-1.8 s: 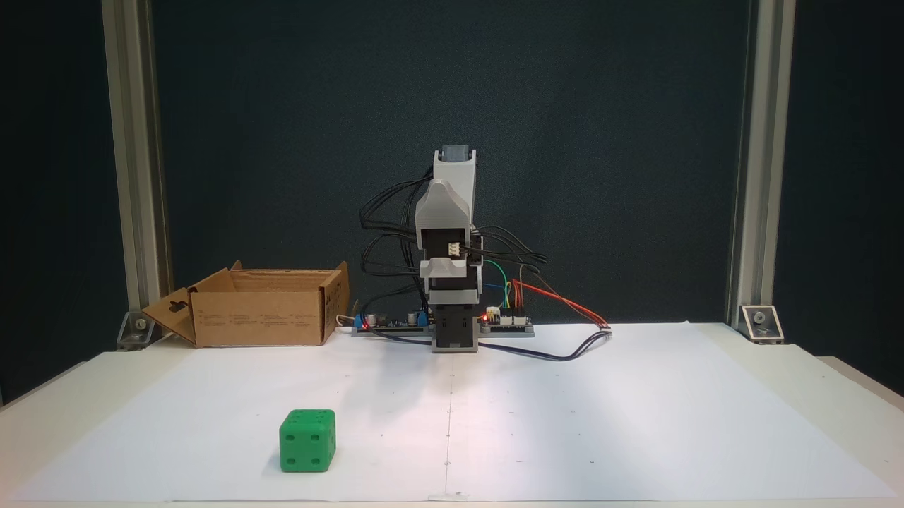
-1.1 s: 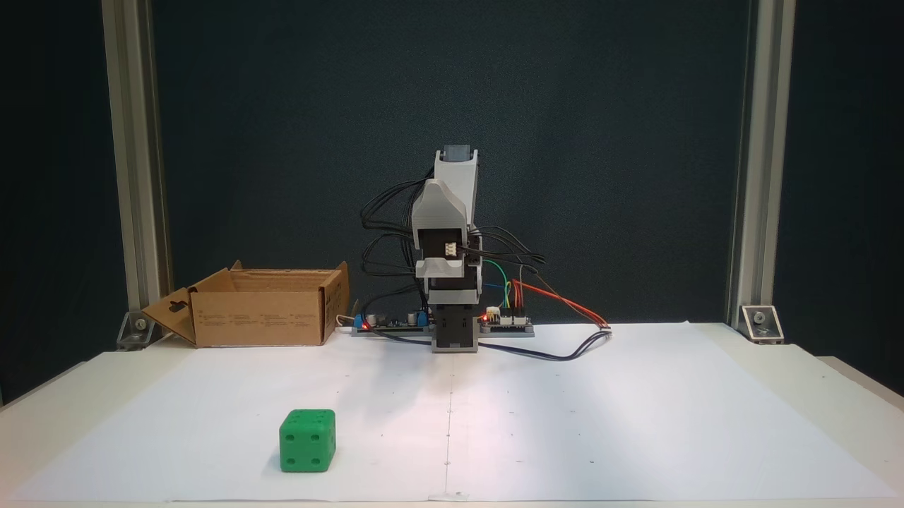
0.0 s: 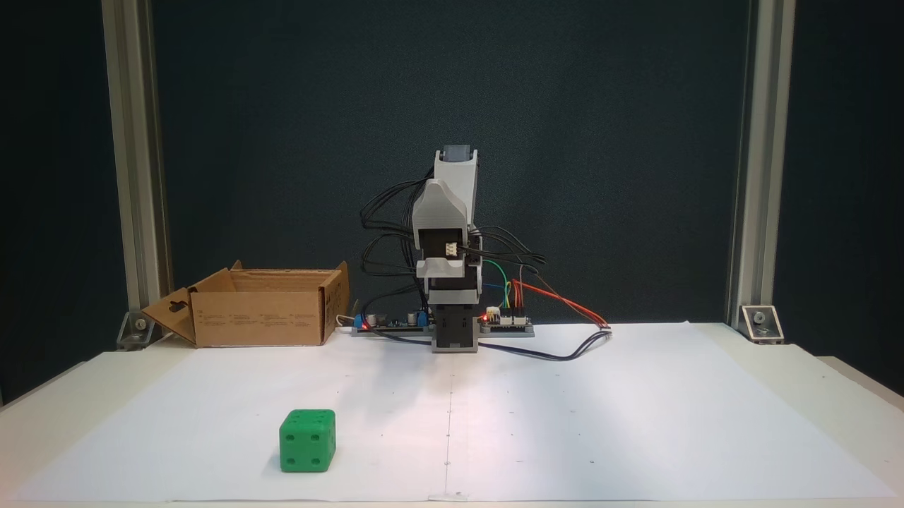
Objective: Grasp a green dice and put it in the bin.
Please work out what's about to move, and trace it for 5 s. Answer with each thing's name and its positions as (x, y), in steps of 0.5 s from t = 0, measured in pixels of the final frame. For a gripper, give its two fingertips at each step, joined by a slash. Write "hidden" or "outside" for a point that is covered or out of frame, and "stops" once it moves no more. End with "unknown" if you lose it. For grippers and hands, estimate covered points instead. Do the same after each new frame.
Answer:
gripper: (447, 160)/(446, 213) (459, 194)/(461, 252) (454, 264)/(456, 316) (427, 221)/(437, 263) (351, 227)/(381, 250) (316, 225)/(340, 252) (276, 348)/(301, 346) (280, 335)/(300, 340) (284, 397)/(304, 387) (278, 421)/(299, 408) (271, 440)/(293, 426)

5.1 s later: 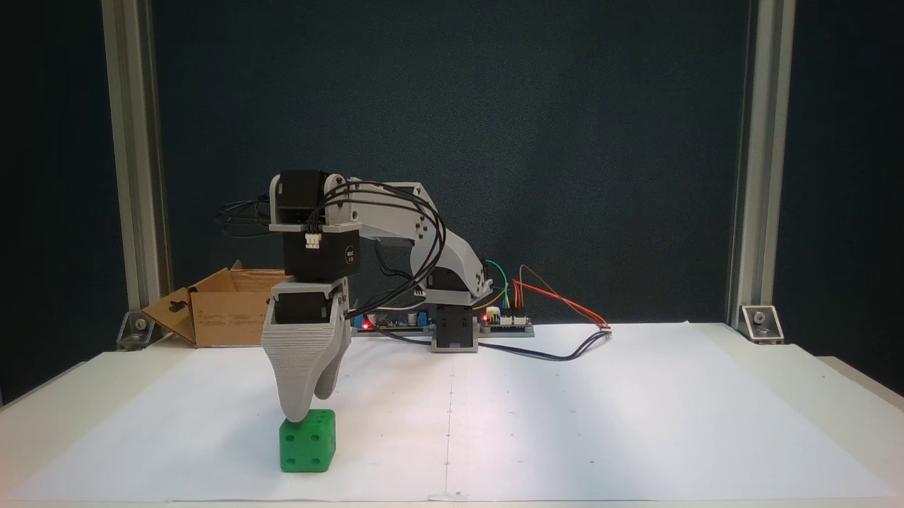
green dice: (308, 440) (308, 440) (308, 440) (308, 440) (308, 439) (316, 391) (343, 281) (297, 223) (268, 237) hidden hidden
gripper: (271, 441)/(293, 427) (269, 465)/(292, 447) (261, 480)/(285, 461) (248, 500)/(275, 478) outside/(274, 493) (265, 486)/(277, 475) (313, 332)/(323, 330) (208, 179)/(230, 195) (199, 233)/(222, 243) (205, 265)/(237, 273) (173, 197)/(216, 221)

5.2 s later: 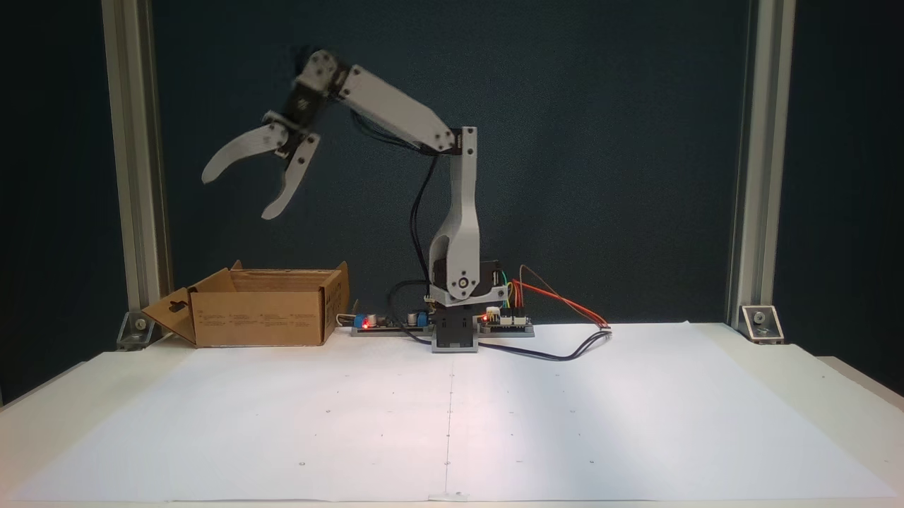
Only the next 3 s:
gripper: (157, 153)/(203, 191) (382, 107)/(399, 167) (446, 200)/(451, 252) (449, 204)/(453, 266) (452, 189)/(455, 251) (452, 169)/(455, 224) (452, 155)/(454, 207)

